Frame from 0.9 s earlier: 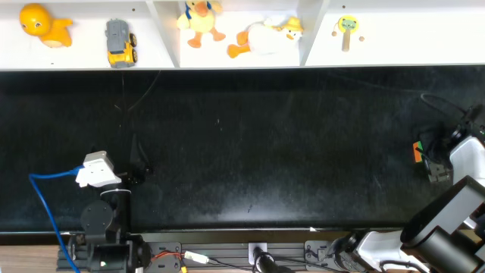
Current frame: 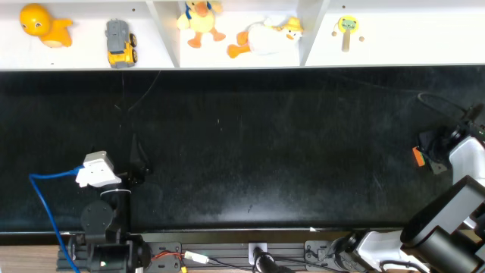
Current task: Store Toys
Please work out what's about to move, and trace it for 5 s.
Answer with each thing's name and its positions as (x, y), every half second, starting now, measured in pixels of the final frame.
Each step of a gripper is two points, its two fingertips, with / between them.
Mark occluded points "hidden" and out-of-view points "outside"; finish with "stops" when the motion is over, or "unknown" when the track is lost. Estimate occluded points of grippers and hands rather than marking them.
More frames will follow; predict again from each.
multicolored puzzle cube: (424, 155) (436, 131) (448, 108) (444, 81) (435, 61) (434, 35) (422, 24) (410, 32) (409, 35) stops
robot's right gripper: (423, 145)/(429, 158) (432, 122)/(441, 135) (432, 98)/(449, 107) (428, 89)/(445, 94) (419, 59)/(435, 60) (435, 26)/(453, 25) (411, 25)/(427, 21) (399, 32)/(413, 30) (388, 36)/(419, 33) (397, 44)/(432, 49) (402, 79)/(443, 90)

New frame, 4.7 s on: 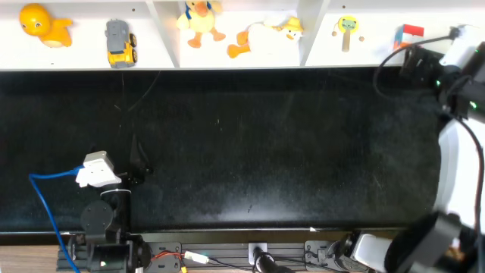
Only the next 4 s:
robot's right gripper: (408, 53)/(447, 61) (388, 87)/(430, 95) (343, 100)/(382, 99) (345, 87)/(387, 84) (323, 125)/(364, 114) (327, 138)/(365, 133) stops

